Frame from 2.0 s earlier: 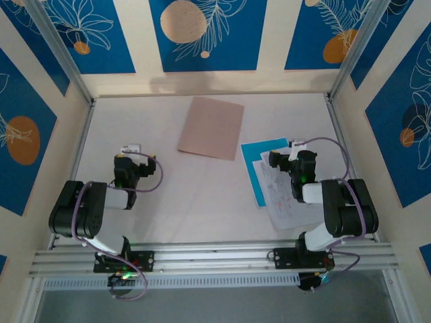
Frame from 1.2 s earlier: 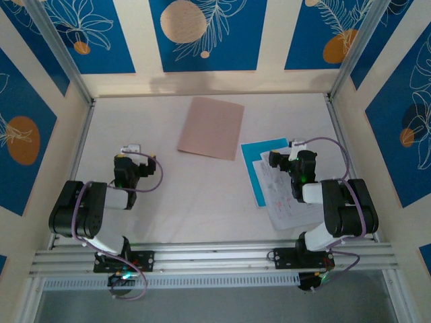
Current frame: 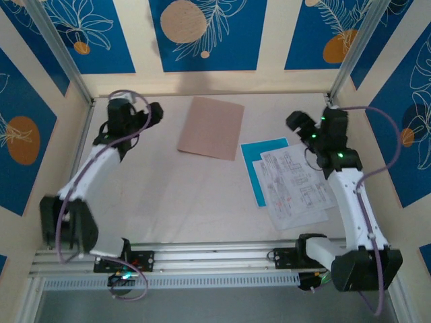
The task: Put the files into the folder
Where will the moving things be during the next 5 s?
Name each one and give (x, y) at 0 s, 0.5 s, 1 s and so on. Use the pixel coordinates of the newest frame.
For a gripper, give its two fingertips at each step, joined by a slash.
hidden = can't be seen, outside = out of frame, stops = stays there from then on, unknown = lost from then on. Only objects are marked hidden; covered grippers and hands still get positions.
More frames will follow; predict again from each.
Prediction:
pinkish-brown folder: (211, 128) (211, 128) (209, 130) (203, 143) (199, 154) (195, 164) (193, 171) stops
robot's left gripper: (137, 117)/(158, 108) (181, 130)/(196, 127) (197, 144)/(206, 142) (186, 166)/(194, 163) (179, 190)/(188, 186) (166, 177)/(175, 172) (161, 178)/(171, 174) (165, 201)/(175, 192) (170, 210)/(177, 198) (173, 206)/(177, 195) (178, 199)/(180, 192)
robot's right gripper: (293, 118)/(308, 132) (260, 147)/(274, 157) (261, 150)/(275, 161) (259, 156)/(273, 166) (234, 170)/(248, 178) (216, 179)/(229, 186) (210, 176)/(223, 182) (207, 179)/(219, 184) (209, 180)/(221, 185) stops

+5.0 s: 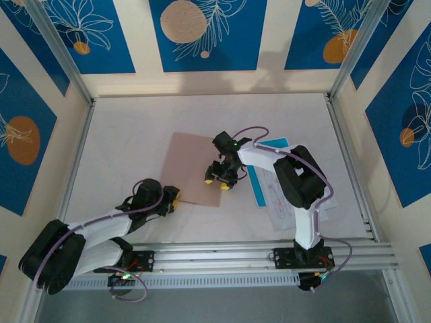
pinkish-brown folder: (194, 169) (194, 168) (195, 166) (192, 167) (196, 163) (200, 163) (204, 165) (205, 167) (195, 171) (183, 175) (178, 178)
robot's left gripper: (178, 199)/(180, 192) (184, 195)/(184, 195) (184, 187)/(184, 187) (183, 190)/(183, 190) (186, 181)/(197, 175) (193, 175)/(207, 183) (196, 174)/(196, 174) (182, 174)/(182, 174) (153, 177)/(155, 177) (111, 205)/(128, 195) (135, 196)/(146, 188)
robot's right gripper: (209, 183)/(221, 187) (207, 182)/(220, 187) (208, 176)/(221, 184) (211, 174)/(211, 174) (209, 164)/(210, 165) (208, 162)/(208, 162) (212, 150)/(226, 162) (218, 180)/(220, 181) (215, 185)/(216, 186) stops

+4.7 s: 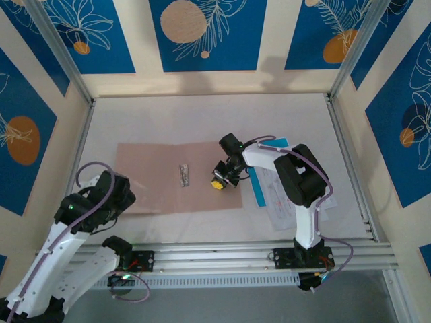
pinkish-brown folder: (178, 177) (178, 178) (180, 179) (186, 179) (193, 180) (200, 178) (208, 174) (217, 171) stops
white printed sheet with red marks: (296, 180) (296, 180) (296, 180) (296, 180) (295, 180) (292, 179) (286, 179) (280, 178) stops
white printed diagram sheet: (289, 190) (289, 190) (289, 190) (288, 190) (288, 190) (284, 190) (279, 189) (273, 188) stops
blue sheet with white border: (273, 172) (273, 172) (273, 172) (273, 171) (273, 171) (270, 170) (264, 170) (258, 169) stops
robot's left gripper: (110, 209)/(126, 196) (155, 187)/(165, 181) (219, 181)/(228, 178) (218, 175)/(220, 175) (233, 177)/(233, 177) (233, 171)/(241, 171) (191, 172)/(202, 170) (215, 166)/(222, 164) (223, 158)/(233, 156) (256, 184)/(266, 180) (258, 189)/(267, 185)
robot's right gripper: (215, 186)/(216, 187) (215, 172)/(221, 177) (285, 168)/(289, 176) (295, 181)/(299, 188) (293, 186)/(298, 193) (292, 186)/(296, 193) (285, 185)/(290, 192) (279, 184)/(283, 191) (278, 177)/(282, 185) (291, 176)/(295, 184) (289, 181)/(294, 188)

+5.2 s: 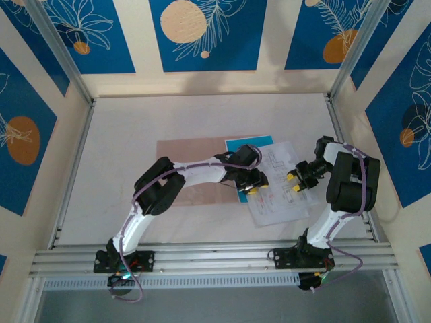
white printed sheet with red marks: (278, 178) (277, 178) (272, 176) (249, 171) (219, 172) (203, 175) stops
robot's left gripper: (258, 191)/(267, 187) (261, 191)/(266, 189) (260, 189)/(260, 189) (237, 174)/(237, 174) (198, 179)/(198, 179) (181, 183)/(181, 183) stops
robot's right gripper: (289, 181)/(293, 188) (287, 181)/(291, 188) (286, 171)/(293, 182) (276, 154)/(286, 165) (251, 160)/(261, 168) (229, 158)/(239, 164) (218, 162)/(228, 168) (217, 167)/(227, 173) (214, 164)/(222, 170) (213, 172)/(220, 177) (212, 181)/(216, 183)

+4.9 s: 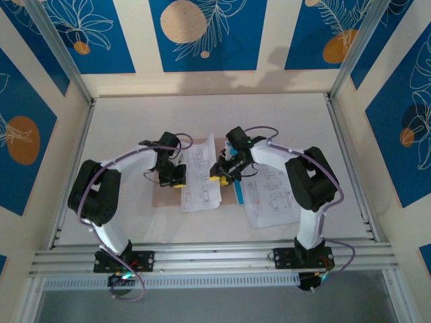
white printed sheet with red marks: (200, 174) (203, 172) (208, 155) (207, 142) (199, 139) (196, 144) (199, 150) (203, 156) (199, 158) (195, 161) (189, 164)
robot's left gripper: (183, 185)/(183, 185) (174, 181)/(182, 180) (152, 192)/(158, 189) (154, 208)/(155, 207) (156, 207)/(156, 207) (156, 207)/(156, 207) (156, 207)/(156, 207) (155, 199)/(155, 199) (149, 198)/(149, 198) stops
robot's right gripper: (210, 180)/(216, 183) (220, 179)/(220, 179) (222, 163)/(223, 163) (219, 152)/(220, 152) (207, 152)/(208, 152) (204, 160)/(205, 159) (213, 165)/(213, 165) (216, 169)/(216, 168) (213, 170)/(213, 170) (209, 172)/(210, 172) (204, 174)/(204, 174)

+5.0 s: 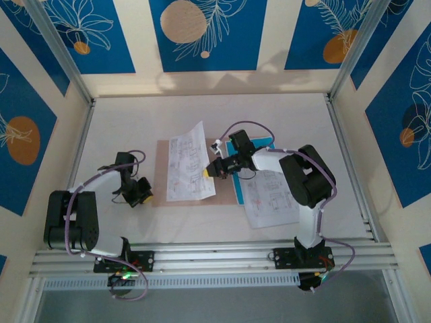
white printed sheet with red marks: (189, 164) (186, 166) (184, 167) (182, 168) (181, 169) (180, 171) (181, 173) (182, 174) stops
robot's left gripper: (151, 198)/(151, 198) (151, 198)/(151, 198) (151, 198)/(151, 198) (151, 198)/(151, 198) (151, 198)/(151, 198) (151, 198)/(151, 198) (152, 188)/(152, 188) (178, 192)/(178, 192) (187, 200)/(187, 200) stops
robot's right gripper: (204, 174)/(204, 174) (201, 177)/(201, 177) (202, 179)/(202, 179) (200, 181)/(200, 181) (198, 181)/(198, 181) (198, 184)/(199, 184) (201, 166)/(215, 169) (226, 176)/(227, 176) (224, 175)/(225, 175) stops

